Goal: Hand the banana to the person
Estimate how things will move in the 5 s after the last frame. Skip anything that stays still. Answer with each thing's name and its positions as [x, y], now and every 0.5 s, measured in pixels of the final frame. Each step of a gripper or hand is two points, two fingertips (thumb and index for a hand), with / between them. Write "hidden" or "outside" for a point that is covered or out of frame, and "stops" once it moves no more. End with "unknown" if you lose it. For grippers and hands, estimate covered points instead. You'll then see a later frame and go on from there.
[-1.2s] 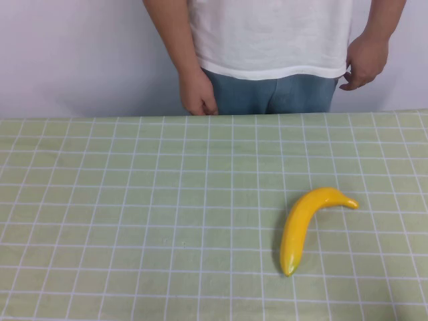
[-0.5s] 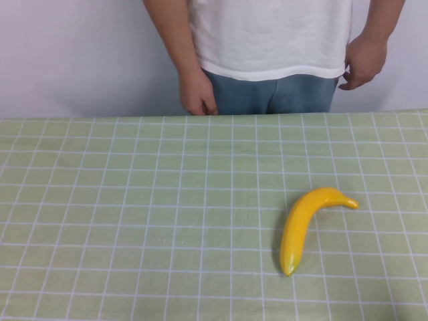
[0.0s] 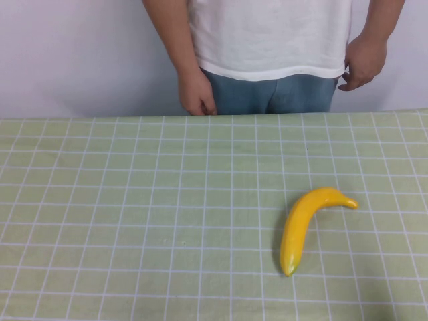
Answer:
yellow banana: [304, 218] [304, 218] [304, 218] [304, 218] [304, 218] [303, 217] [301, 196] [288, 156] [260, 133] [232, 110] [231, 114]
human hand on the left: [213, 113]/[203, 116] [213, 113]/[203, 116] [213, 113]/[202, 116] [212, 112]/[201, 116] [212, 112]/[201, 116] [215, 112]/[203, 115] [192, 119]/[205, 142] [154, 127]/[207, 183] [163, 119]/[215, 181] [173, 112]/[224, 178] [216, 121]/[231, 159]
robot's right gripper: outside outside outside [389, 220]/[401, 222] [295, 201]/[329, 209] [274, 208]/[302, 216] [295, 214]/[295, 214] [257, 82]/[257, 82] [199, 102]/[219, 112] [218, 79]/[256, 89] [384, 100]/[384, 100]

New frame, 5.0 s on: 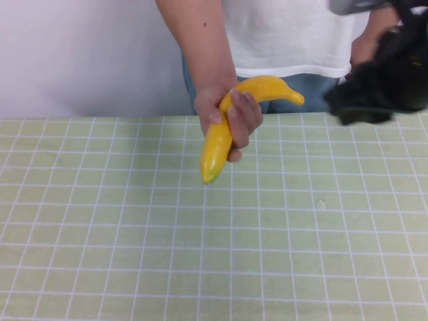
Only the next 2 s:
human hand on the left: [216, 121]/[231, 159] [211, 120]/[227, 139] stops
robot's right gripper: [384, 100]/[384, 100] outside outside outside outside

